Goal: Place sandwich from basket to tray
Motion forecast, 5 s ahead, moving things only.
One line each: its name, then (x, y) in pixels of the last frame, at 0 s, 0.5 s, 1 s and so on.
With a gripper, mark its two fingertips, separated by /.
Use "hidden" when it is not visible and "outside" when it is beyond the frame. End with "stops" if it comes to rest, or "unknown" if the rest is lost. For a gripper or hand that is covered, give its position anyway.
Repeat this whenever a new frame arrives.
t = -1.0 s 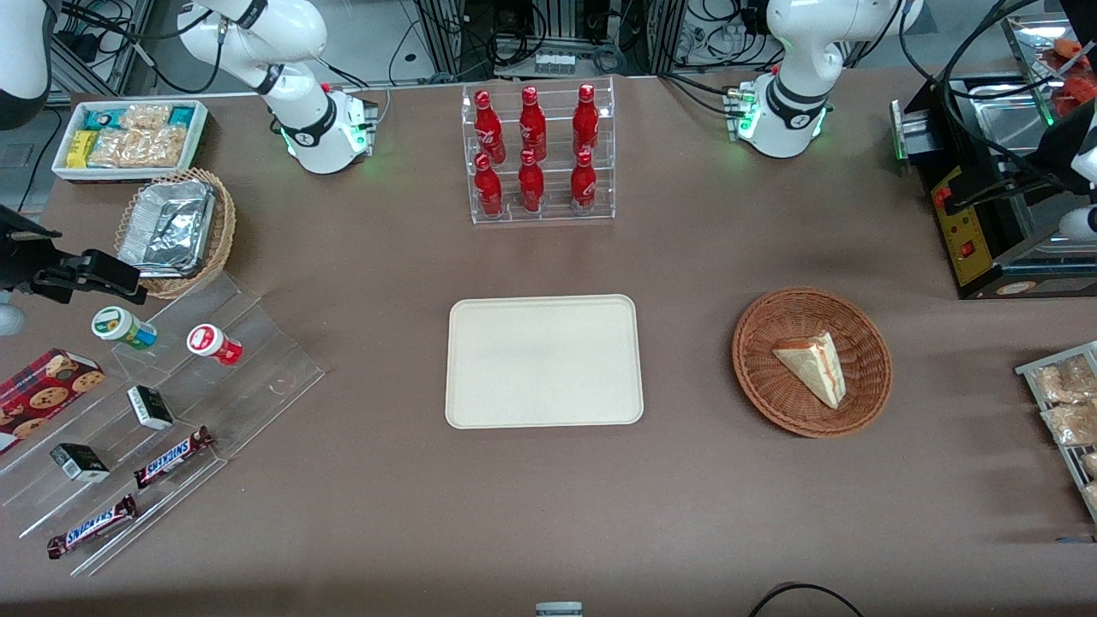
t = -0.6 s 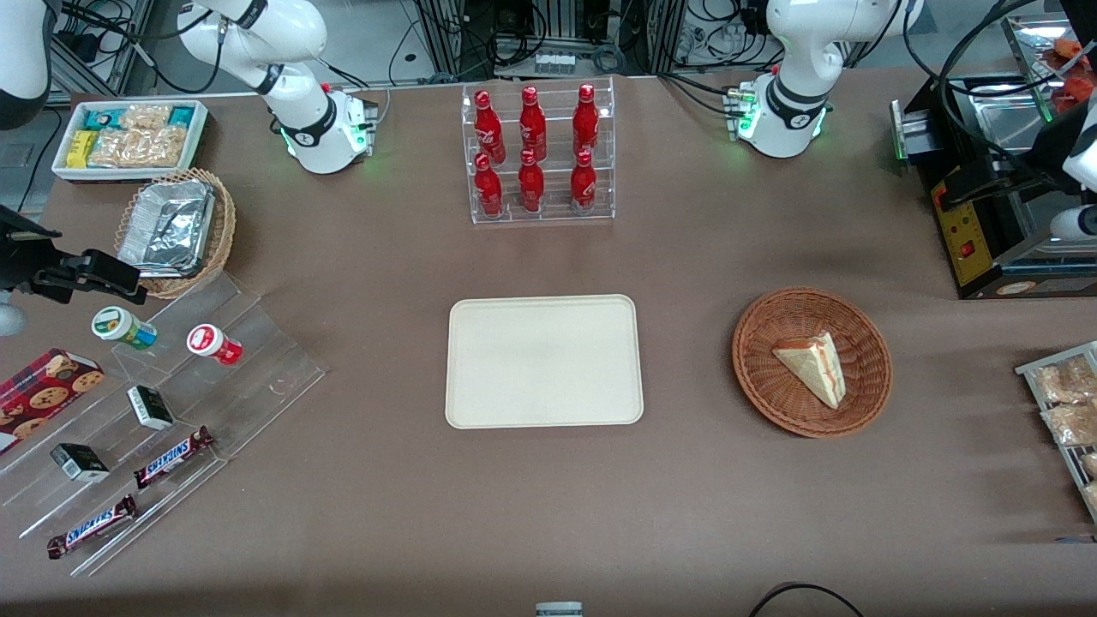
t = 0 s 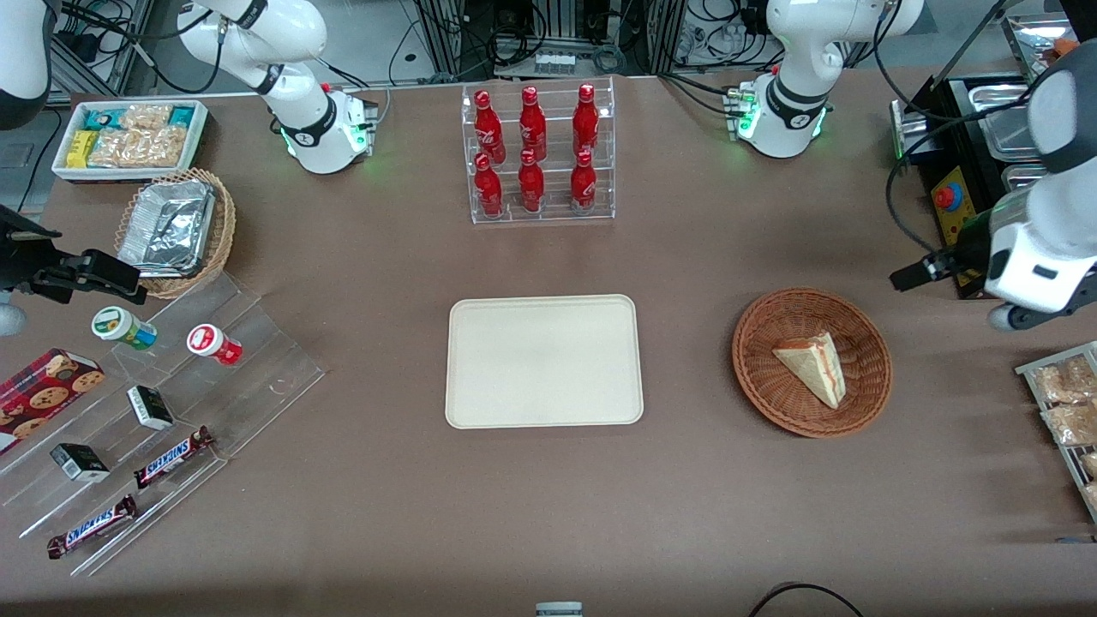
triangular sandwich: (816, 365) (816, 365) (816, 365) (816, 365) (816, 365) (809, 358) (722, 338) (653, 331) (602, 337) (552, 344) (545, 344)
gripper: (898, 281)/(953, 257) (860, 335)/(896, 300) (821, 360)/(850, 326) (809, 360)/(838, 328) (807, 362)/(821, 344) (804, 347)/(814, 338) (730, 300)/(738, 296) (607, 304)/(615, 302) (553, 330)/(560, 328) (543, 324)/(550, 323) (533, 328)/(559, 324)

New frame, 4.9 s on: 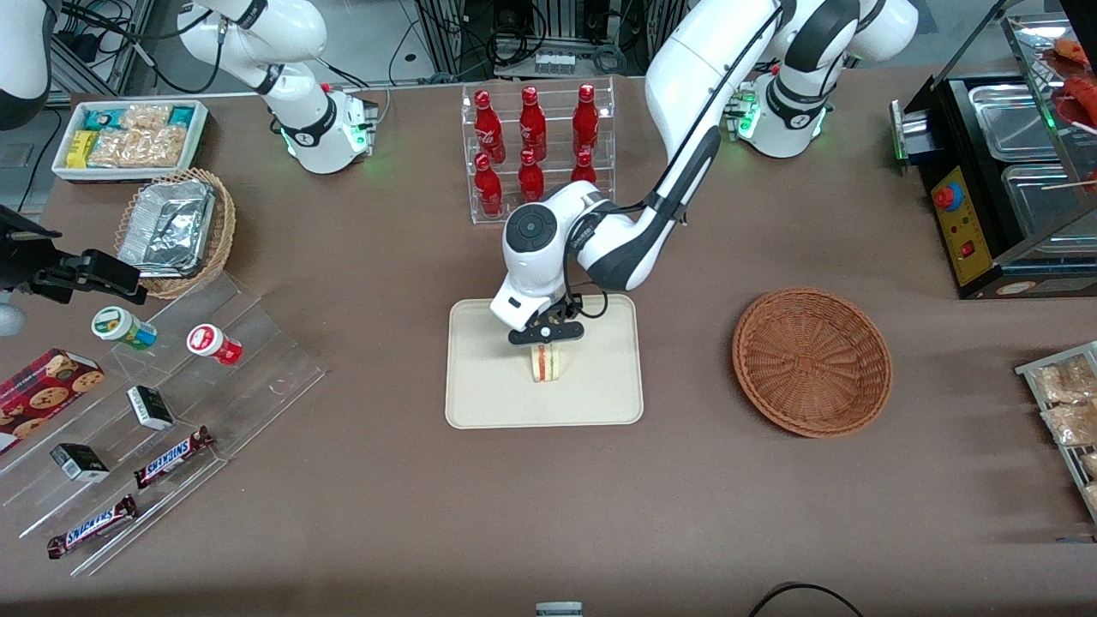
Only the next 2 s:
gripper: (536, 327)/(557, 324) (537, 318)/(585, 308) (629, 291)/(683, 267) (795, 251)/(860, 226) (953, 206)/(1029, 194)

